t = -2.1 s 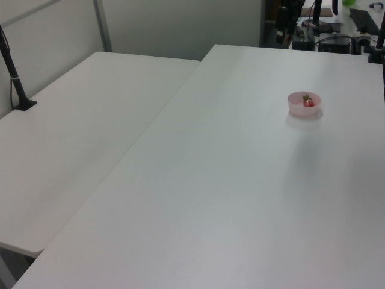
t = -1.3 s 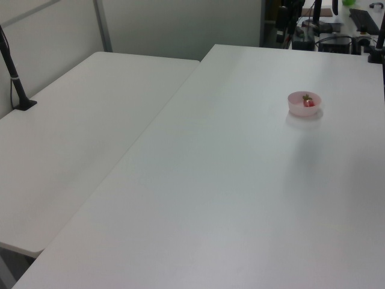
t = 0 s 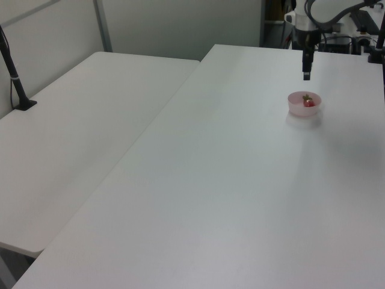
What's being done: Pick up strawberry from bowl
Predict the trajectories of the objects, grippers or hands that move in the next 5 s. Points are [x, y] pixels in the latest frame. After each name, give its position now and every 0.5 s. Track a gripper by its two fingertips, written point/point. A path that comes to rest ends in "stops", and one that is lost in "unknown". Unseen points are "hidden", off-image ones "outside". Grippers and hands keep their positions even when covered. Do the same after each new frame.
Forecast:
gripper: [309, 68]/[307, 80] [310, 90]/[304, 97] [309, 102]/[302, 109] [311, 106]/[307, 112] [310, 104]/[306, 108] [313, 97]/[303, 109] [318, 98]/[302, 109] [316, 102]/[299, 112] [312, 107]/[304, 112] [310, 99]/[305, 107] [300, 83]/[302, 95]

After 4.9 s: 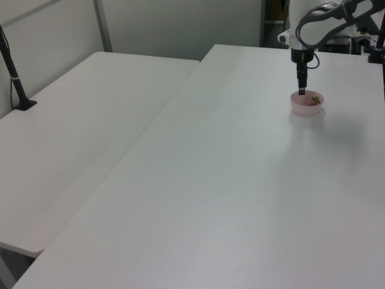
red strawberry: [314, 102] [314, 102] [314, 102] [314, 102] [313, 102] [311, 97] [310, 86] [315, 67] [327, 71] [327, 78] [327, 78]
pink bowl: [307, 102] [307, 102] [307, 102] [307, 102] [312, 103] [315, 103] stops
gripper: [301, 83]/[302, 95] [313, 83]/[307, 89] [317, 92]/[303, 97] [316, 99]/[301, 104] [321, 106]/[304, 112] [316, 107]/[307, 109] [313, 88]/[304, 90] [319, 64]/[316, 68] [329, 72]/[327, 76] [330, 76]/[327, 83] [318, 56]/[310, 67]

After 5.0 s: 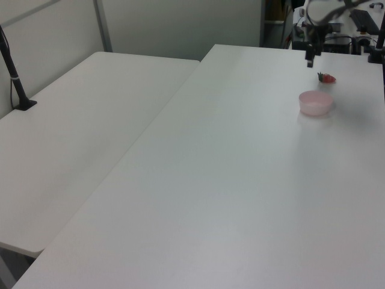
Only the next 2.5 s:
gripper: [317, 55]/[310, 66] [315, 23]/[305, 32] [311, 20]/[302, 27] [288, 32]/[281, 40] [282, 40]/[276, 49] [282, 39]/[276, 49]

